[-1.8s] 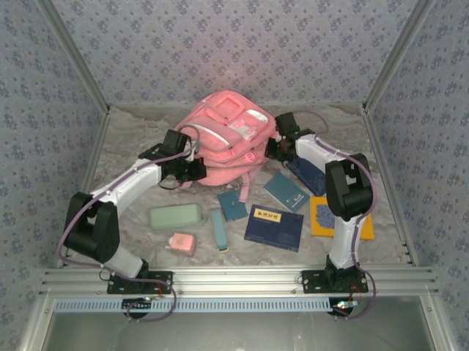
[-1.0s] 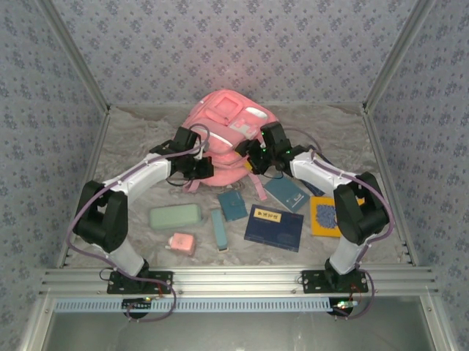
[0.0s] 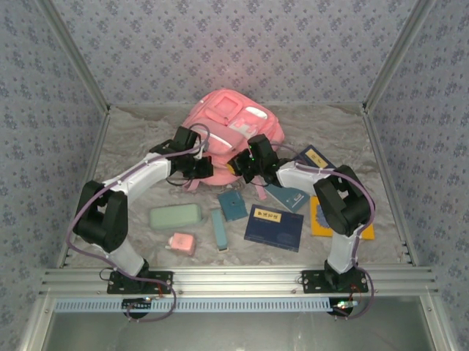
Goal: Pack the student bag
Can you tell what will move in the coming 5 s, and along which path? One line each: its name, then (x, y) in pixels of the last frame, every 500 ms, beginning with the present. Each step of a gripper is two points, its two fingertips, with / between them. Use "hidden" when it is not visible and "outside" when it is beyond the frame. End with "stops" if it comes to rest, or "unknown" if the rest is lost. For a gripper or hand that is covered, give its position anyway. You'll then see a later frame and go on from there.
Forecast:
pink backpack: (231, 136) (233, 135) (233, 136) (243, 136) (254, 135) (258, 134) (259, 134) (259, 134) (256, 135) (245, 141) (234, 147)
robot's left gripper: (212, 173)/(212, 173) (206, 170)/(206, 170) (196, 166)/(196, 166) (203, 163)/(203, 163) (227, 164)/(227, 164) (237, 162)/(237, 162) (238, 163)/(238, 163) (233, 161)/(233, 161) (218, 157)/(218, 157) (204, 156)/(204, 156) (182, 161)/(182, 161)
robot's right gripper: (229, 165)/(229, 165) (234, 160)/(234, 160) (248, 153)/(248, 154) (263, 144)/(263, 144) (279, 136)/(290, 145) (249, 147)/(256, 158) (247, 153)/(251, 162) (250, 150)/(250, 150) (250, 148)/(250, 148) (237, 139)/(237, 139) (229, 143)/(229, 143)

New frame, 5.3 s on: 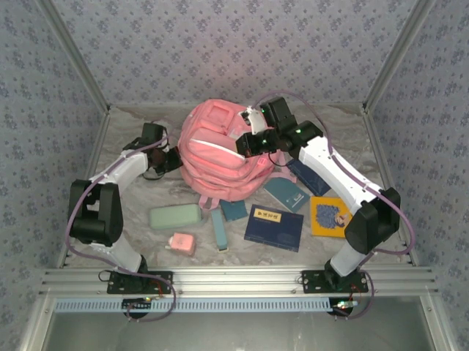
pink backpack: (227, 151) (232, 149) (236, 148) (239, 148) (241, 148) (242, 153) (242, 161) (241, 161) (242, 160) (242, 158) (236, 154)
robot's left gripper: (180, 164)/(180, 164) (185, 163)/(185, 163) (195, 161)/(195, 161) (195, 160)/(195, 160) (196, 153)/(196, 153) (191, 152)/(194, 151) (172, 142)/(177, 138) (219, 134)/(228, 135) (251, 164)/(257, 164) (250, 171)/(254, 172) (240, 143)/(240, 143)
robot's right gripper: (237, 148)/(237, 148) (217, 164)/(230, 159) (200, 173)/(206, 161) (215, 157)/(215, 157) (223, 161)/(223, 161) (231, 167)/(231, 167) (235, 183)/(235, 172) (264, 145)/(275, 139) (275, 164)/(287, 161) (277, 165)/(289, 163) (280, 164)/(292, 162)

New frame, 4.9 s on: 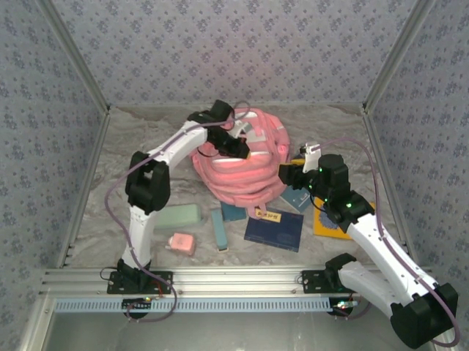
pink backpack: (242, 156) (213, 147) (193, 140) (197, 148) (192, 151) (191, 151) (193, 147) (197, 144) (204, 144) (210, 143) (211, 145)
light blue stapler: (219, 230) (219, 230) (219, 230) (219, 230) (219, 230) (225, 230) (242, 205) hidden hidden hidden hidden
robot's left gripper: (248, 157)/(248, 157) (207, 104)/(207, 104) (193, 104)/(193, 104) (206, 118)/(206, 118) (206, 127)/(206, 127) (206, 125)/(206, 125) (205, 122)/(205, 122) (211, 106)/(211, 106) (218, 107)/(218, 107) (220, 103)/(220, 103) (215, 102)/(215, 102)
robot's right gripper: (280, 165)/(291, 163) (286, 155)/(299, 158) (279, 164)/(293, 168) (254, 194)/(275, 192) (209, 221)/(230, 211) (217, 227)/(230, 221) (225, 211)/(233, 209) (266, 160)/(273, 163) (254, 138)/(257, 143) (217, 133)/(220, 138) (221, 130)/(227, 142)

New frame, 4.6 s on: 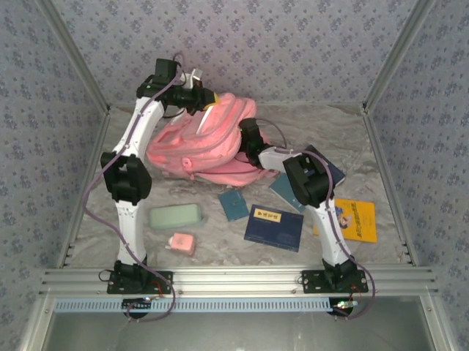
robot's left gripper: (219, 102)/(219, 102) (214, 102)/(214, 102) (223, 118)/(224, 118) (222, 126)/(224, 123) (221, 125)/(224, 122) (222, 128)/(222, 128) (211, 111)/(211, 111) (213, 108)/(213, 108) stops
robot's right gripper: (214, 132)/(217, 137) (228, 128)/(234, 139) (235, 126)/(238, 136) (234, 125)/(236, 134) (231, 123)/(234, 132) (231, 124)/(233, 134) (243, 126)/(255, 137) (241, 160)/(257, 157) (194, 246)/(196, 221) (187, 257)/(188, 233) (182, 250)/(184, 237)

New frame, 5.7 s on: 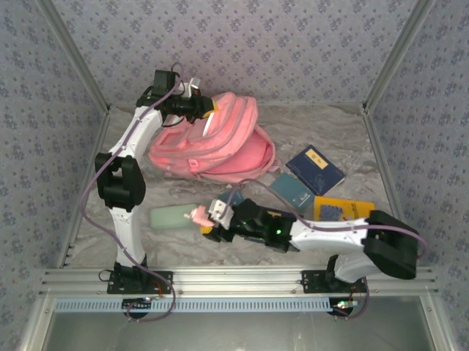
pink backpack: (213, 141) (213, 143) (220, 139) (231, 143) (231, 147) (229, 147) (237, 150) (222, 142) (211, 140) (206, 141) (202, 141)
pink pencil sharpener: (203, 217) (253, 177) (274, 168) (287, 161) (278, 157) (265, 156) hidden hidden hidden hidden hidden
robot's left gripper: (217, 109)/(217, 109) (221, 112)/(221, 112) (223, 107)/(223, 107) (233, 104)/(233, 104) (235, 109)/(235, 109) (227, 102)/(227, 102) (230, 103)/(230, 103) (217, 98)/(217, 98) (201, 96)/(201, 96) (198, 106)/(198, 106) (200, 111)/(200, 111)
robot's right gripper: (202, 227)/(208, 212) (247, 186)/(259, 177) (266, 179)/(279, 173) (281, 167)/(295, 163) (278, 164)/(291, 161) (248, 146)/(257, 146) (218, 142)/(226, 144) (219, 139)/(231, 140) (245, 143)/(258, 142) (245, 174)/(260, 168) (224, 207)/(243, 195)

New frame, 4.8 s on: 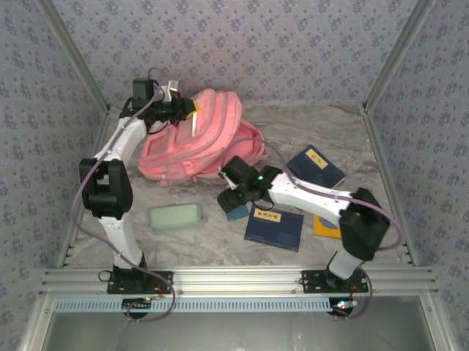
pink backpack: (202, 141) (201, 142) (200, 142) (200, 142) (199, 142) (212, 140) (222, 148) (232, 155) (230, 153) (224, 149) (213, 141)
small teal wallet: (234, 205) (234, 205) (234, 205) (234, 205) (239, 191) (276, 159) (266, 161) (256, 164) hidden hidden hidden
robot's left gripper: (199, 108)/(199, 108) (199, 109)/(199, 109) (199, 109)/(199, 109) (199, 110)/(199, 110) (200, 109)/(200, 109) (213, 106)/(213, 106) (228, 110)/(228, 110) (230, 117)/(230, 117) (229, 114)/(229, 114) (220, 111)/(220, 111) (203, 105)/(203, 105)
robot's right gripper: (226, 201)/(243, 190) (222, 209)/(245, 198) (225, 212)/(248, 201) (227, 210)/(243, 203) (233, 195)/(249, 190) (267, 167)/(285, 166) (277, 163)/(295, 164) (242, 156)/(256, 160) (211, 141)/(226, 152) (221, 144)/(239, 153) (258, 146)/(276, 153)

